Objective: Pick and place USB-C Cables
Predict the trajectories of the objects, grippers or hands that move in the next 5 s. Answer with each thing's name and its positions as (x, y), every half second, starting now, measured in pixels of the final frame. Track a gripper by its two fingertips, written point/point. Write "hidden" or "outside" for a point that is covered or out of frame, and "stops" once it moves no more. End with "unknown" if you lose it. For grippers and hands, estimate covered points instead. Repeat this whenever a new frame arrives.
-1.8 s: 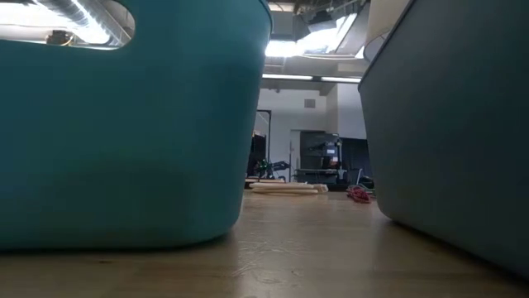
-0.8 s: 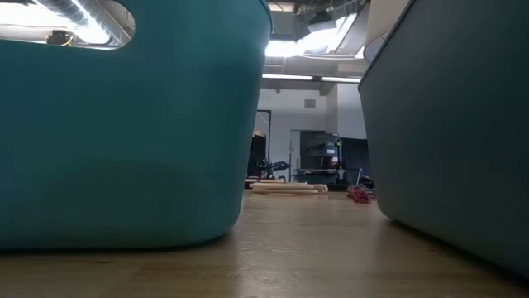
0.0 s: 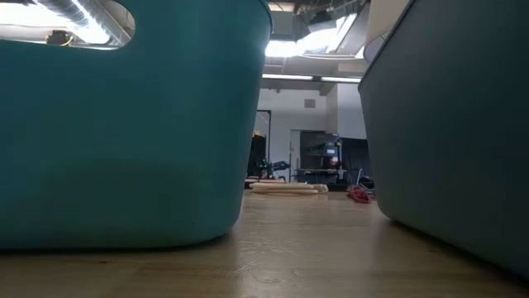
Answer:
gray plastic bin: (463, 129) (470, 130) (476, 131) stops
right gripper: outside outside (441, 50)/(449, 51) (448, 26)/(456, 28) outside (279, 44)/(288, 50) (264, 123)/(271, 130) (262, 159)/(267, 163) (271, 182)/(269, 186) (270, 186)/(266, 190) (263, 178)/(261, 180)

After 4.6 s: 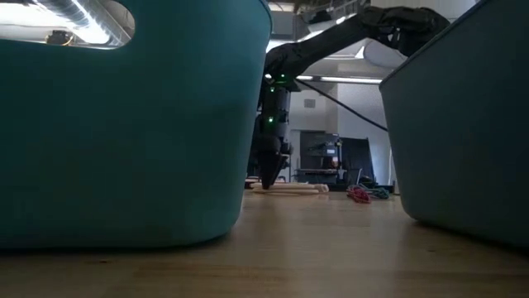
coiled white cable: (288, 189) (284, 189) (281, 189) (278, 189) (278, 189) (278, 189) (283, 184) (295, 166) (325, 40) (372, 0) hidden
right gripper: (269, 186)/(265, 190) (261, 175)/(260, 177) (254, 165)/(255, 165) (246, 154)/(250, 152) (262, 172)/(267, 172) (273, 185)/(265, 187) (274, 185)/(272, 188) (288, 155)/(287, 156) outside outside outside

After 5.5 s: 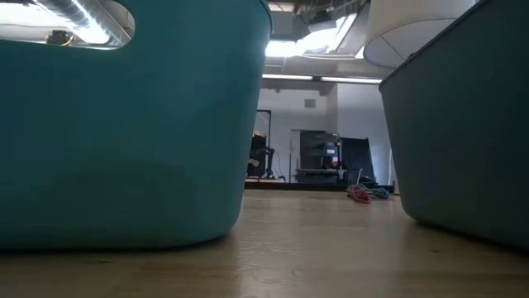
right gripper: outside (489, 29)/(499, 29) outside outside outside (345, 118)/(355, 113) (348, 142)/(361, 143) (359, 163)/(375, 165) (367, 174)/(382, 175) (372, 185)/(387, 187) (376, 193)/(387, 195)

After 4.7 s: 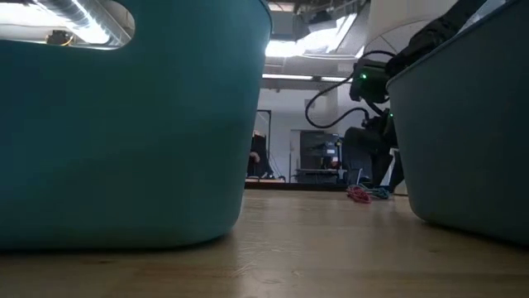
coiled blue-green cable: (372, 192) (366, 190) (356, 178) (357, 11) hidden hidden hidden hidden hidden hidden hidden
right gripper: (374, 190)/(389, 193) (377, 195)/(386, 196) (374, 182)/(379, 183) (384, 14)/(392, 15) outside outside outside outside outside (382, 7)/(389, 17) (375, 6)/(384, 16)

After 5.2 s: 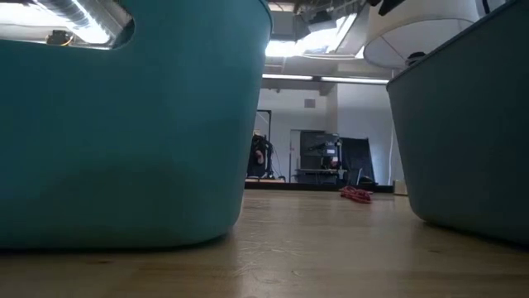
left gripper: (112, 51)/(136, 58) (132, 40)/(157, 48) (38, 59)/(125, 64) (0, 66)/(116, 73) (56, 72)/(139, 78) (112, 80)/(149, 85) (122, 84)/(153, 89) (95, 112)/(132, 114) (107, 103)/(136, 106) (117, 96)/(144, 98) (122, 92)/(149, 95)

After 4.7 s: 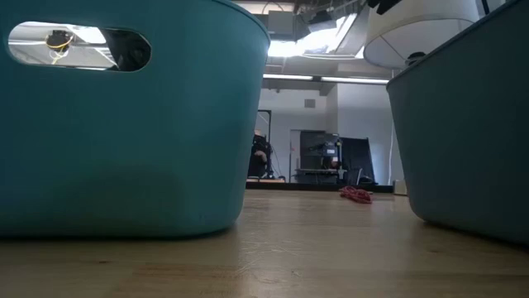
right gripper: (369, 7)/(379, 15) (369, 9)/(378, 16) (368, 12)/(378, 17) (368, 14)/(378, 18) (367, 15)/(378, 19) (367, 17)/(378, 20) (367, 17)/(378, 21) (368, 18)/(379, 22) (369, 19)/(380, 22) (368, 18)/(379, 22) (365, 17)/(377, 22)
left gripper: (120, 95)/(147, 98) (123, 90)/(150, 93) (127, 84)/(154, 89) (131, 79)/(157, 84) (141, 83)/(167, 89) (151, 88)/(176, 93) (147, 104)/(174, 108) (129, 123)/(158, 127) (129, 117)/(156, 121) (143, 108)/(167, 112) (161, 99)/(182, 103)

